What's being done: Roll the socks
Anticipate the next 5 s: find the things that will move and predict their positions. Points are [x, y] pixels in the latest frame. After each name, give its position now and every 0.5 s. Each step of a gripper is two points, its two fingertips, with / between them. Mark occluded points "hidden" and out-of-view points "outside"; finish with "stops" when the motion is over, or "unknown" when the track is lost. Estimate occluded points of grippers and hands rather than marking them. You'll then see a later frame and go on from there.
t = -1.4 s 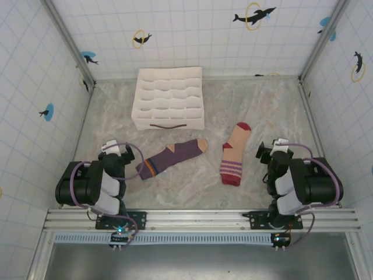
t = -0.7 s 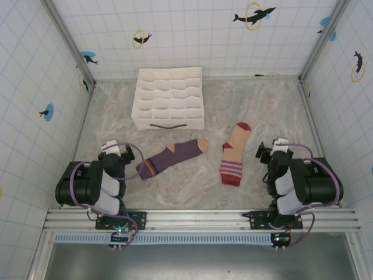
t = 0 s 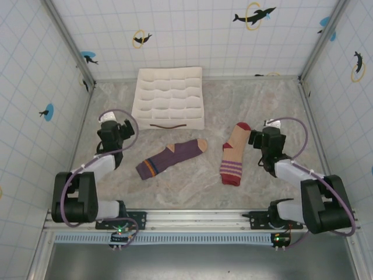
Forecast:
tan sock with red toe: [234, 155] [234, 155] [234, 155] [233, 154] [230, 153] [230, 152] [230, 152] [229, 153] [224, 158] [221, 161] [221, 161]
robot's left gripper: [108, 128]/[127, 121] [143, 142]/[161, 136] [166, 154]/[184, 148] [184, 159]/[200, 153] [194, 171]/[207, 164] [203, 180]/[213, 173] [212, 179]/[216, 176] [214, 176]/[220, 170] [208, 177]/[208, 176] [202, 182]/[202, 182] [200, 183]/[200, 183]
robot's right gripper: [254, 130]/[275, 134] [235, 152]/[255, 156] [230, 171]/[248, 177] [221, 170]/[236, 178] [213, 175]/[228, 180] [221, 172]/[237, 171] [223, 172]/[237, 168] [222, 178]/[235, 171] [218, 186]/[229, 177] [211, 193]/[218, 182] [204, 192]/[208, 183]

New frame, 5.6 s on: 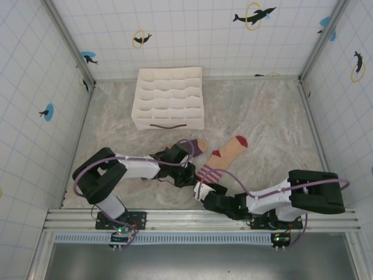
tan sock with red toe: [221, 162] [221, 160] [224, 156] [229, 154] [230, 153] [231, 153] [231, 153] [230, 153] [224, 154] stops
robot's left gripper: [200, 183]/[200, 183] [195, 181]/[201, 178] [188, 169]/[199, 165] [193, 168]/[203, 166] [200, 168]/[208, 167] [204, 168]/[210, 167] [208, 167]/[209, 166] [202, 165]/[203, 164] [197, 167]/[197, 166] stops
robot's right gripper: [201, 191]/[205, 184] [206, 183]/[206, 182] [210, 179]/[211, 179] [216, 175]/[216, 175] [214, 173]/[214, 173] [213, 172]/[214, 172] [213, 172]/[214, 172] [213, 165]/[220, 167] [206, 175]/[217, 166] [202, 182]/[209, 172] [201, 180]/[206, 171]

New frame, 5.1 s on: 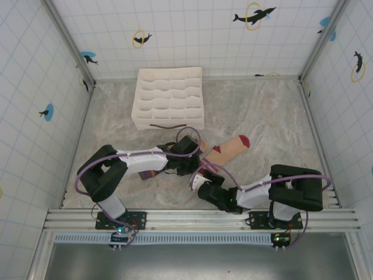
robot's left gripper: [198, 169]/[199, 169] [193, 169]/[201, 166] [189, 165]/[200, 160] [187, 167]/[196, 163] [194, 167]/[203, 164] [199, 166]/[207, 164] [205, 164]/[205, 164] [200, 164]/[201, 164] [199, 167]/[200, 166] stops
robot's right gripper: [201, 178]/[206, 170] [203, 174]/[204, 173] [206, 173]/[207, 173] [208, 172]/[209, 172] [209, 171]/[210, 171] [210, 170]/[210, 170] [209, 170]/[210, 170] [205, 168]/[213, 167] [202, 179]/[210, 170] [204, 178]/[209, 169] [206, 173]/[207, 172]

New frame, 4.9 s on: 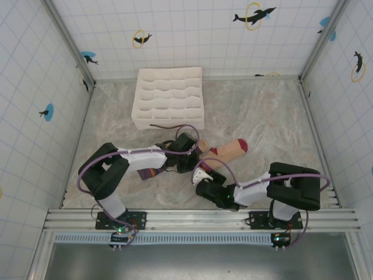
robot's left gripper: [199, 167]/[200, 167] [190, 168]/[201, 164] [186, 168]/[197, 164] [193, 165]/[202, 162] [196, 165]/[203, 162] [202, 162]/[203, 162] [197, 164]/[198, 164] [196, 168]/[196, 167] [196, 169]/[197, 169] [194, 169]/[195, 169] [187, 169]/[197, 165]
robot's right gripper: [206, 173]/[207, 172] [205, 170]/[206, 170] [207, 171]/[208, 171] [208, 170]/[209, 170] [209, 169]/[210, 170] [210, 169]/[211, 169] [209, 164]/[219, 165] [203, 177]/[214, 167] [199, 181]/[205, 171] [201, 175]/[201, 174] [201, 173]/[201, 172]

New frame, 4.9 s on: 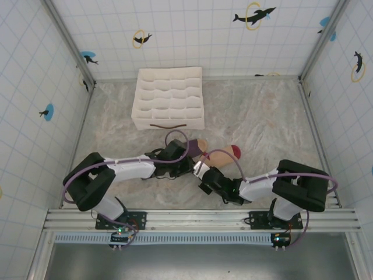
tan sock with red toe: [217, 160] [219, 160] [221, 159] [223, 159] [224, 158] [225, 158] [221, 157] [215, 157] stops
robot's left gripper: [187, 170]/[196, 166] [185, 167]/[196, 162] [187, 168]/[197, 164] [192, 168]/[202, 165] [201, 165]/[209, 162] [203, 164]/[207, 163] [202, 161]/[203, 161] [195, 164]/[196, 163] [195, 166]/[196, 166] stops
robot's right gripper: [200, 174]/[201, 173] [205, 172]/[206, 171] [210, 173]/[211, 172] [211, 171]/[212, 171] [212, 170]/[212, 170] [212, 170]/[213, 170] [211, 166]/[217, 168] [202, 167]/[213, 162] [197, 179]/[205, 168] [201, 177]/[207, 169] [204, 173]/[205, 172]

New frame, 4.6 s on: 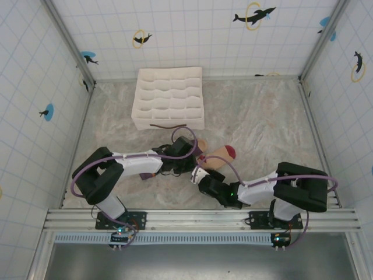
tan sock with red toe: [214, 160] [215, 159] [216, 158] [218, 158] [221, 157] [223, 157] [225, 156] [227, 156] [228, 157] [222, 159] [216, 160]
robot's left gripper: [195, 166]/[196, 166] [189, 168]/[198, 165] [184, 165]/[197, 161] [186, 163]/[196, 159] [190, 165]/[200, 162] [197, 164]/[207, 161] [203, 161]/[211, 159] [207, 160]/[211, 158] [207, 159]/[215, 155] [213, 156]/[214, 156] [199, 158]/[200, 158]
robot's right gripper: [201, 176]/[206, 170] [204, 173]/[205, 171] [205, 172]/[207, 171] [210, 171]/[211, 171] [215, 168]/[216, 169] [216, 167]/[216, 168] [216, 167]/[217, 168] [217, 166]/[218, 167] [218, 166]/[219, 167] [217, 166]/[218, 167] [213, 170]/[220, 170]

